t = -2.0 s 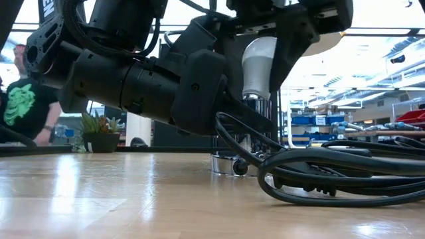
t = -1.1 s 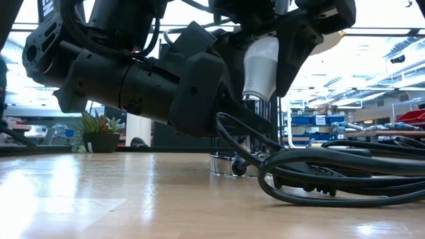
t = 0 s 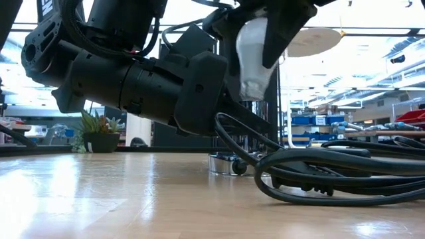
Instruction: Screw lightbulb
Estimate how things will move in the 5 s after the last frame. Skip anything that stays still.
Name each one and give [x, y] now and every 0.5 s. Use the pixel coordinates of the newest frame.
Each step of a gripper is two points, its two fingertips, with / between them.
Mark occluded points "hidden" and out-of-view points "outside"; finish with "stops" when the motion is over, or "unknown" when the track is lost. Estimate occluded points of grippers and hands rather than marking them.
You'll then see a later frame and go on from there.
white light bulb: [257, 56] [255, 66] [252, 68] [253, 70] [248, 73] [247, 74] [252, 74] [255, 76] [254, 76] [255, 73] [256, 72]
black power cord: [333, 169] [333, 169] [333, 169] [333, 169] [337, 167] [342, 167] [344, 167] [343, 167] [342, 167] [349, 169] [355, 171]
robot's left gripper: [254, 138]/[266, 139] [254, 135]/[267, 137] [254, 136]/[267, 136] [254, 136]/[266, 136] [249, 136]/[263, 134] [249, 136]/[263, 134] [249, 137]/[263, 136] [249, 140]/[262, 139] [245, 149]/[261, 150] [243, 131]/[263, 129] [247, 110]/[268, 103]
robot's right gripper: [268, 67]/[233, 75] [262, 77]/[229, 86] [253, 88]/[227, 98] [239, 93]/[233, 104] [219, 98]/[237, 107] [212, 93]/[230, 103] [208, 66]/[228, 84] [244, 12]/[256, 34] [307, 61]/[306, 62] [302, 98]/[303, 100] [286, 84]/[286, 94]

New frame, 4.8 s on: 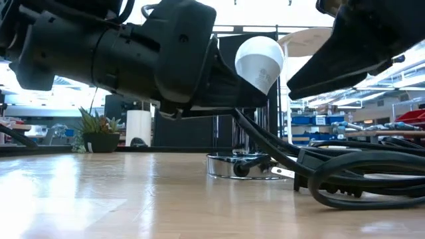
white light bulb: [257, 71] [254, 73] [252, 71] [249, 69] stops
robot's left gripper: [245, 113]/[266, 107] [241, 108]/[263, 102] [245, 94]/[267, 88] [246, 88]/[267, 82] [240, 92]/[261, 88] [227, 88]/[248, 83] [210, 100]/[231, 95] [206, 87]/[228, 79] [193, 78]/[210, 66] [185, 93]/[199, 78] [203, 97]/[219, 88]
robot's right gripper: [288, 88]/[289, 97] [282, 100]/[289, 100] [263, 103]/[273, 103] [261, 93]/[270, 96] [261, 91]/[270, 94] [283, 85]/[288, 89] [307, 59]/[297, 75] [312, 42]/[294, 71] [321, 71]/[302, 86] [302, 43]/[288, 70] [300, 32]/[284, 65]

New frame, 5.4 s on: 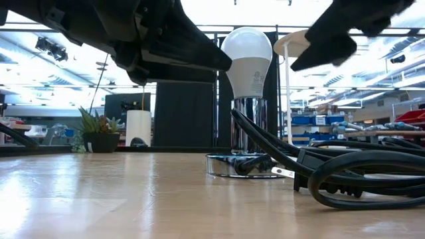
robot's left gripper: [216, 84]/[230, 73] [208, 110]/[224, 102] [221, 124]/[239, 119] [234, 137]/[255, 136] [244, 146]/[264, 146] stops
robot's right gripper: [306, 40]/[291, 68] [302, 20]/[271, 43] [288, 38]/[254, 54] [282, 33]/[248, 51] [270, 23]/[239, 45] [261, 21]/[233, 43] [256, 40]/[230, 58] [251, 78]/[222, 84] [245, 87]/[224, 91] [244, 91]/[233, 96] [233, 93]/[240, 101]

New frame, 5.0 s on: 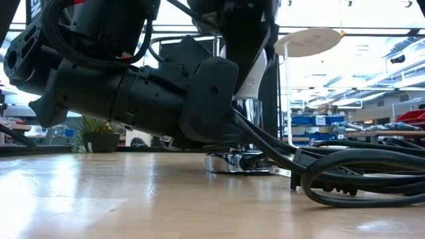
robot's right gripper: [233, 93]/[240, 101] [226, 97]/[250, 105] [224, 95]/[255, 105] [214, 91]/[246, 102] [214, 70]/[247, 85] [227, 35]/[254, 52] [292, 26]/[258, 35] [276, 50]/[240, 57] [264, 71]/[225, 76] [249, 70]/[213, 74] [254, 85]/[229, 90]

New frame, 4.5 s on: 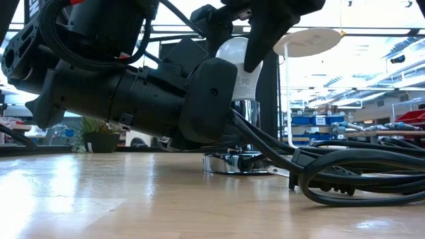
white light bulb: [241, 71] [243, 71] [245, 71] [244, 68] [246, 68] [248, 69] [246, 70] [247, 70] stops
robot's right gripper: [249, 70]/[213, 74] [254, 85]/[229, 90] [246, 82]/[238, 92] [246, 75]/[246, 89] [243, 89]/[246, 101] [231, 93]/[242, 104] [222, 94]/[249, 106] [216, 92]/[244, 105] [211, 67]/[243, 90] [235, 11]/[250, 46] [296, 51]/[253, 52]

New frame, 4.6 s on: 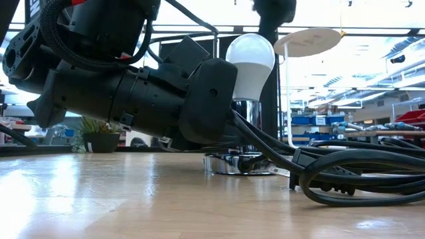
white light bulb: [250, 70] [249, 70] [249, 70] [249, 70] [249, 69] [287, 112] [300, 143] [281, 146] [260, 145] [238, 144] [230, 144]
black power cord: [351, 169] [351, 169] [351, 169] [351, 169] [351, 169] [351, 169] [349, 169] [347, 168] [343, 167] [339, 165] [338, 165]
robot's left gripper: [244, 149]/[261, 148] [244, 149]/[261, 147] [244, 149]/[261, 147] [244, 150]/[260, 148] [244, 150]/[260, 148] [244, 150]/[261, 148] [244, 150]/[261, 148] [238, 153]/[262, 151] [235, 138]/[260, 132] [229, 133]/[255, 127] [205, 118]/[226, 118]
robot's right gripper: [256, 11]/[260, 42] [296, 61]/[252, 59] [274, 84]/[236, 84] [263, 88]/[226, 88] [250, 83]/[226, 88] [233, 78]/[219, 87] [297, 103]/[289, 98] [300, 102]/[289, 101] [289, 118]/[276, 116] [260, 113]/[261, 119] [249, 116]/[250, 122]

